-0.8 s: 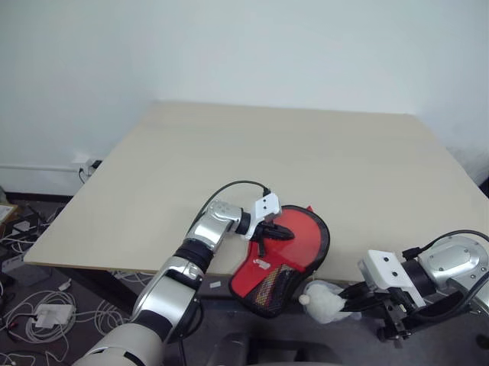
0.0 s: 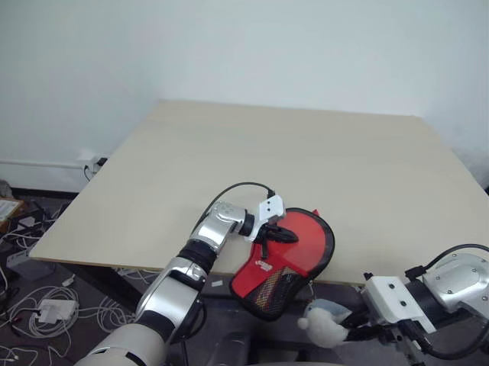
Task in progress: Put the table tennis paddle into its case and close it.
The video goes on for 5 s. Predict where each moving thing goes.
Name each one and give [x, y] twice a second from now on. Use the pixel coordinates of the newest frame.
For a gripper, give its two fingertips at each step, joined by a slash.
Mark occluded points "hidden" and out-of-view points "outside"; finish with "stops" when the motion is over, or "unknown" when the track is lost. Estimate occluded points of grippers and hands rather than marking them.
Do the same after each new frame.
red and black paddle case: [284, 262] [283, 262] [284, 262] [284, 261] [280, 259] [279, 258] [278, 258] [282, 250] [297, 232] [309, 209] [306, 217]
blue and white plush keychain: [325, 323] [303, 314] [287, 343] [295, 325] [294, 322] [298, 328] [280, 329] [276, 324] [296, 307] [323, 294] [324, 294]
left gripper: [298, 238]/[296, 241] [298, 238]/[296, 241] [300, 241]/[299, 244] [301, 237]/[299, 240] [276, 214]/[280, 225] [240, 195]/[257, 213] [213, 195]/[237, 208] [204, 193]/[228, 206] [204, 191]/[228, 203] [205, 188]/[229, 201] [200, 190]/[225, 202]
right gripper: [338, 325]/[343, 339] [313, 310]/[316, 324] [300, 343]/[304, 358] [303, 285]/[315, 320] [318, 212]/[319, 251] [311, 189]/[299, 215] [321, 200]/[304, 217] [327, 206]/[314, 217] [333, 187]/[325, 194] [338, 162]/[334, 169] [329, 183]/[325, 190]

